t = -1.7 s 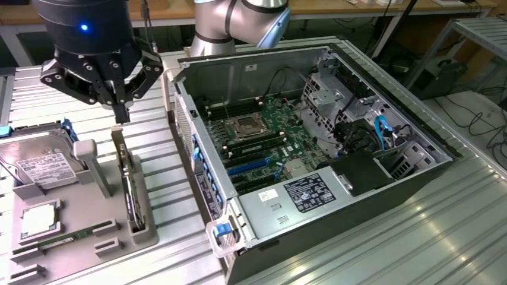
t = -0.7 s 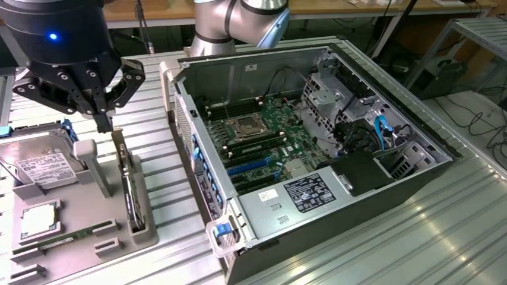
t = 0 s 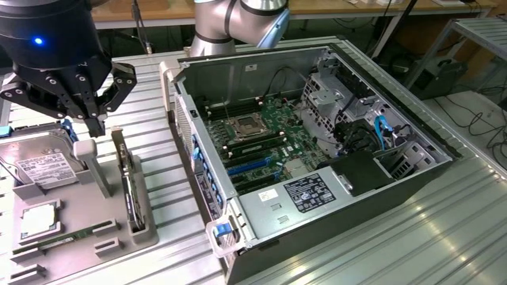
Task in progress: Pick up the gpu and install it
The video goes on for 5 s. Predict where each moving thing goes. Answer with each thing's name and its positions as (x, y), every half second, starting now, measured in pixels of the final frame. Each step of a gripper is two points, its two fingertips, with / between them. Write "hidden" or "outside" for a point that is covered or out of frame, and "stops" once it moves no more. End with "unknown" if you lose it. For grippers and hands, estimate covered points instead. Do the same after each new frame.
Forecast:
gripper: (99, 132)/(99, 132) (99, 132)/(99, 132) (99, 132)/(99, 132) (106, 131)/(92, 133) (116, 128)/(81, 134) (124, 125)/(70, 134) (129, 125)/(63, 136) (130, 130)/(66, 142) (131, 134)/(68, 146) (132, 137)/(70, 150) (133, 142)/(72, 154)

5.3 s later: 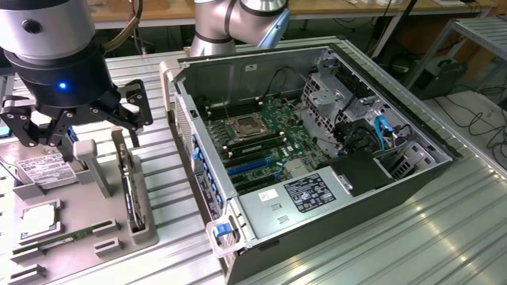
gripper: (134, 144)/(74, 157) (135, 147)/(75, 160) (135, 149)/(77, 162) (136, 151)/(78, 164) (136, 153)/(79, 166) (137, 155)/(80, 168) (137, 156)/(81, 169) (138, 158)/(82, 171) (138, 162)/(84, 175) (139, 165)/(85, 179) (138, 166)/(85, 182)

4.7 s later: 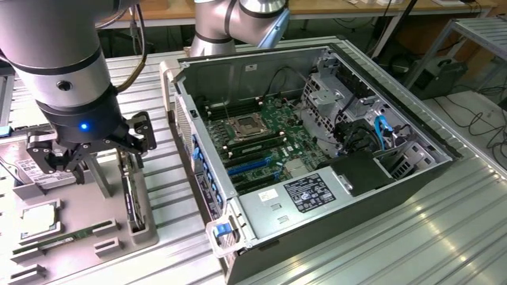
gripper: (138, 165)/(85, 180) (138, 166)/(86, 182) (140, 169)/(88, 185) (141, 172)/(90, 187) (141, 176)/(91, 191) (142, 179)/(93, 194) (144, 185)/(95, 200) (146, 186)/(98, 202) (142, 190)/(105, 202) stops

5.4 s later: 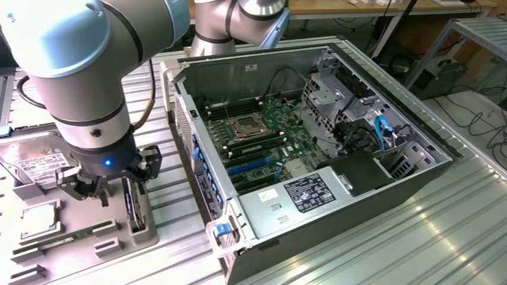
gripper: (141, 192)/(108, 202) (143, 192)/(110, 203) (143, 193)/(114, 202) (142, 194)/(116, 202) (138, 196)/(120, 202) (139, 196)/(121, 202) (139, 196)/(122, 202) stops

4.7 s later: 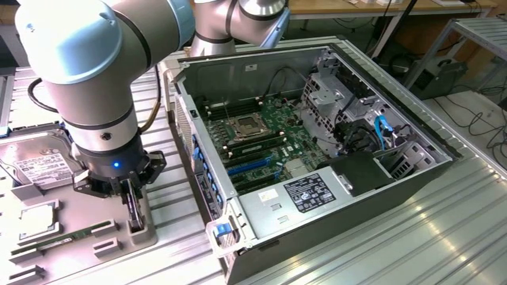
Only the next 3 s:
graphics card: (129, 188) (128, 186) (126, 182) (123, 177) (120, 172) (117, 167) (116, 164)
gripper: (136, 198)/(125, 201) (136, 196)/(125, 200) (134, 191)/(122, 195) (132, 186)/(120, 190) (129, 180)/(117, 184) (128, 175)/(115, 179) (126, 170)/(113, 174)

